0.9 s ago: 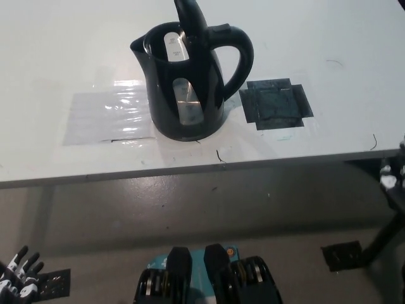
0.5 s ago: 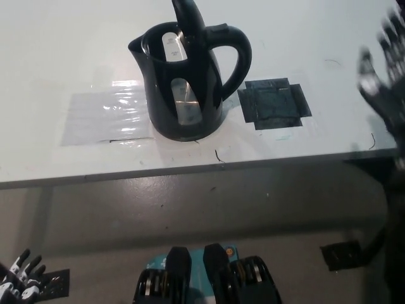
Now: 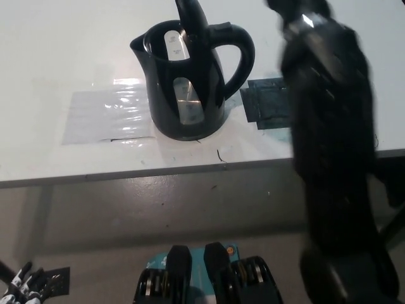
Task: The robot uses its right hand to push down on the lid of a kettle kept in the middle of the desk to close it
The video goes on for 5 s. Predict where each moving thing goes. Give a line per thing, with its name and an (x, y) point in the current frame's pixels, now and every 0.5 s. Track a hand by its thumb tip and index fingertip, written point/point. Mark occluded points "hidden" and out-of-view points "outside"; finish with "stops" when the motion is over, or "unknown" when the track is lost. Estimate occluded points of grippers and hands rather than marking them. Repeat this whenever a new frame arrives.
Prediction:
black kettle lid: (192, 13) (192, 13) (188, 15) (174, 26) (170, 35) (175, 35) (178, 41) (172, 41) stops
left robot hand: (40, 299)/(30, 263) (51, 302)/(34, 272) (53, 303)/(38, 279) (61, 301)/(50, 280) (66, 300)/(58, 276) (66, 303)/(64, 267) (63, 300)/(60, 264) (62, 301)/(60, 265) (62, 299)/(59, 264) (63, 301)/(59, 266) (63, 296)/(61, 262)
right robot hand: outside outside outside (134, 0)/(172, 0) (122, 0)/(166, 0) (96, 0)/(146, 0) (123, 13)/(170, 0) (140, 10)/(187, 0) (121, 2)/(172, 0) (164, 13)/(201, 0) (313, 145)/(333, 106)

